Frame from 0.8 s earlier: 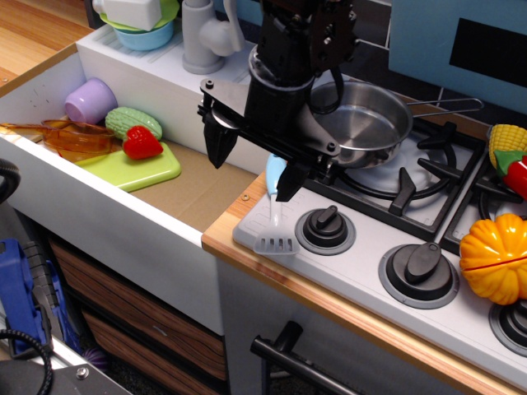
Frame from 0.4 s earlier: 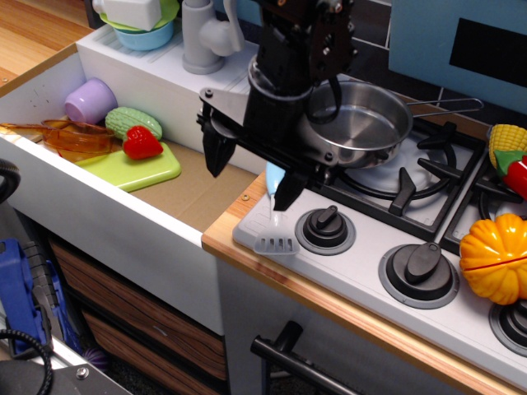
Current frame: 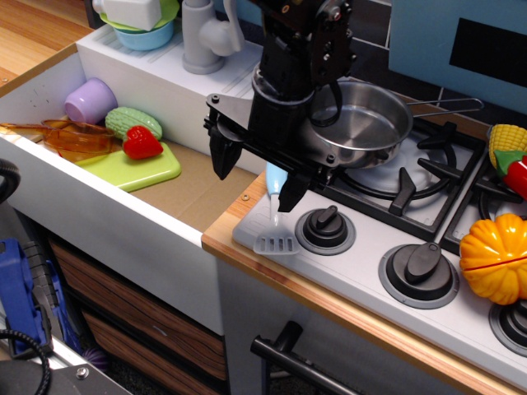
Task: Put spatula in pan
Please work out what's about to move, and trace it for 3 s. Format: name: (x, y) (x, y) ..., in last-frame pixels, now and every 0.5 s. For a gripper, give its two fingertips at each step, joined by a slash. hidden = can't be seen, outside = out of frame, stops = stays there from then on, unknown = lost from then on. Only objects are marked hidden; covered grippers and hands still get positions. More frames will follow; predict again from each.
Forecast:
gray spatula with blue handle: (276, 207) (276, 207) (276, 207) (276, 207) (239, 184) (273, 151) (323, 137)
black robot gripper: (221, 179)/(284, 211) (232, 181)/(292, 210) (236, 184)/(293, 208) (249, 195)/(290, 209) (229, 172)/(260, 183) (270, 137)/(298, 151) (323, 123)/(350, 139)

